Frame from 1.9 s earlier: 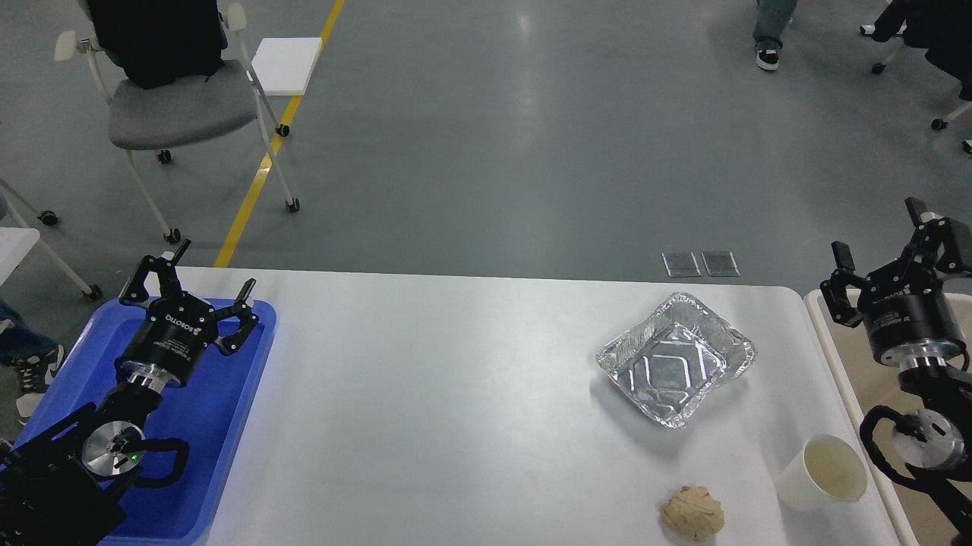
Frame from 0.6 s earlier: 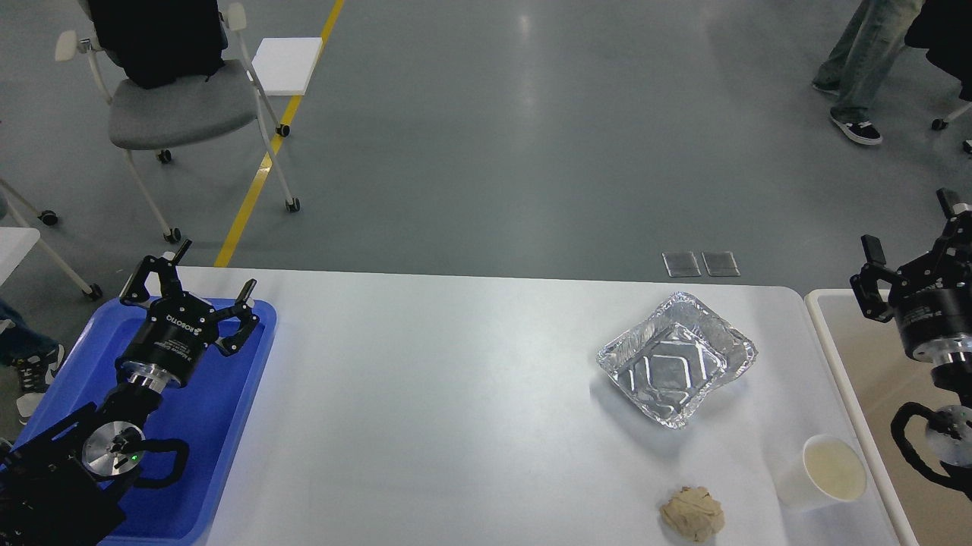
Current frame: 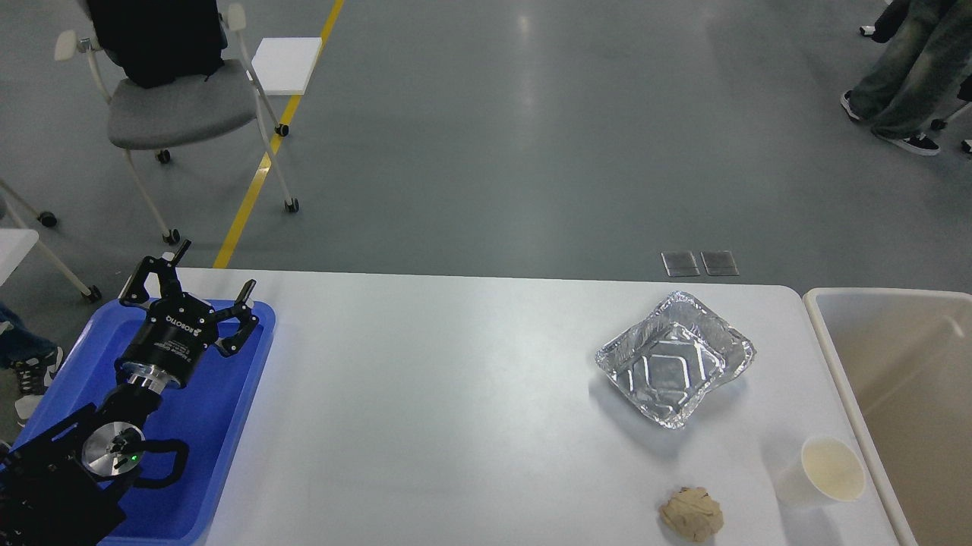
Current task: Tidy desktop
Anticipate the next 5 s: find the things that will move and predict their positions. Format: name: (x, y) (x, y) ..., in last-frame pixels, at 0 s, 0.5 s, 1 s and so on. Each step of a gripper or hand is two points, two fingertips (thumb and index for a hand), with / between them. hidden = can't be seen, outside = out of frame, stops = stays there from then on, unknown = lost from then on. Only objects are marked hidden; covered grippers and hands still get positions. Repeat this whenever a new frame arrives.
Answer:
multicoloured puzzle cube: hidden hidden hidden hidden hidden hidden hidden hidden (173, 173) (188, 143) (185, 118)
human hand on the left: outside outside outside outside outside outside (61, 117)/(38, 130) outside (173, 161)/(172, 187) (185, 132)/(190, 158) (178, 109)/(188, 132)
human hand on the right: outside outside (861, 185)/(872, 196) (687, 64)/(699, 74) (584, 72)/(595, 82) (512, 96)/(523, 103) (301, 100)/(308, 110) (239, 148)/(244, 158) (220, 160)/(226, 173) (211, 127)/(218, 149) (190, 103)/(199, 127)
robot's right gripper: outside outside outside outside (908, 295)/(970, 302) (863, 305)/(927, 299) (827, 292)/(894, 290) (833, 288)/(907, 293) (828, 318)/(905, 331) (778, 330)/(848, 321) (778, 330)/(851, 329)

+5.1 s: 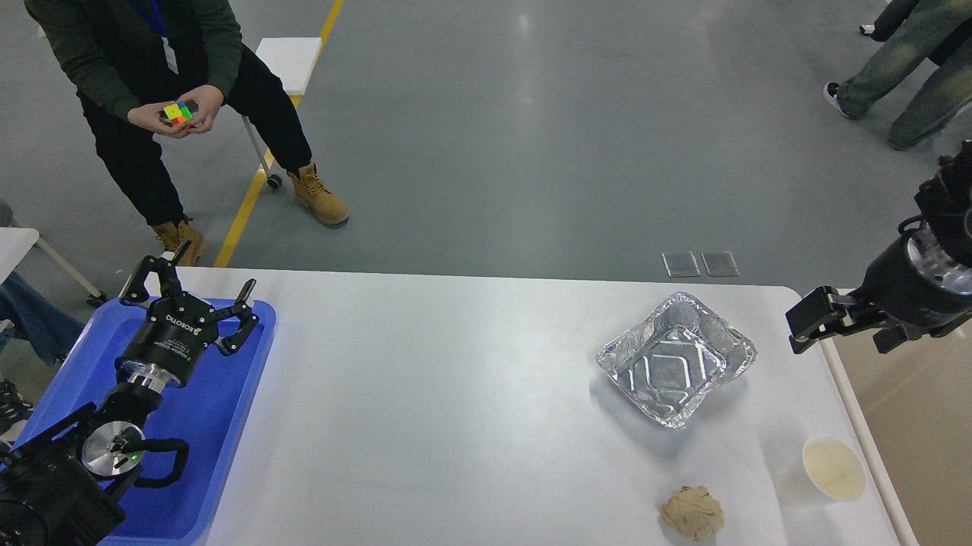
white paper cup: (822, 473) (822, 473) (822, 473) (822, 473) (822, 473) (822, 473) (826, 474) (848, 463) (834, 375) (831, 314) (863, 279)
multicoloured puzzle cube: (179, 115) (184, 117) (189, 120) (186, 118) (184, 121) (191, 127) (196, 128) stops
human hand on the left: (172, 106)/(182, 127) (172, 109)/(187, 132) (173, 112)/(192, 136) (173, 118)/(189, 136) (179, 133)/(191, 143) (184, 117)/(197, 141) stops
human hand on the right: (182, 100)/(191, 123) (189, 103)/(198, 126) (195, 106)/(204, 130) (186, 106)/(196, 127) (183, 108)/(192, 123) (190, 112)/(199, 126) (201, 109)/(211, 132) (204, 111)/(214, 137) (207, 110)/(216, 138) (211, 118)/(217, 140) (211, 118)/(214, 139)
robot's right gripper: (783, 333)/(858, 334) (791, 336)/(867, 339) (802, 336)/(878, 342) (836, 395)/(909, 399) (843, 443)/(913, 445) (837, 464)/(898, 466) (846, 477)/(846, 477) (850, 462)/(850, 462) (827, 370)/(827, 370) (822, 307)/(822, 307) (847, 280)/(847, 280)

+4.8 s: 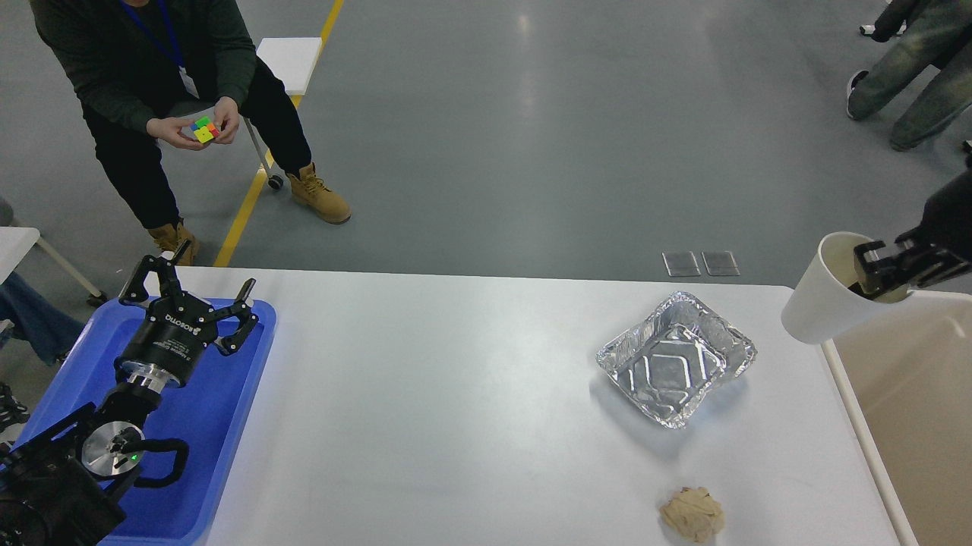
white paper cup: (844, 287) (891, 267) (952, 278) hidden hidden (952, 391) hidden hidden hidden hidden hidden
human hand on the right: (217, 121)/(217, 140) (201, 113)/(210, 137) stops
robot's right gripper: (833, 287)/(833, 287) (879, 271)/(879, 271) outside outside outside (958, 379)/outside (963, 371)/outside outside outside (944, 59)/(970, 117) (792, 148)/(853, 176)

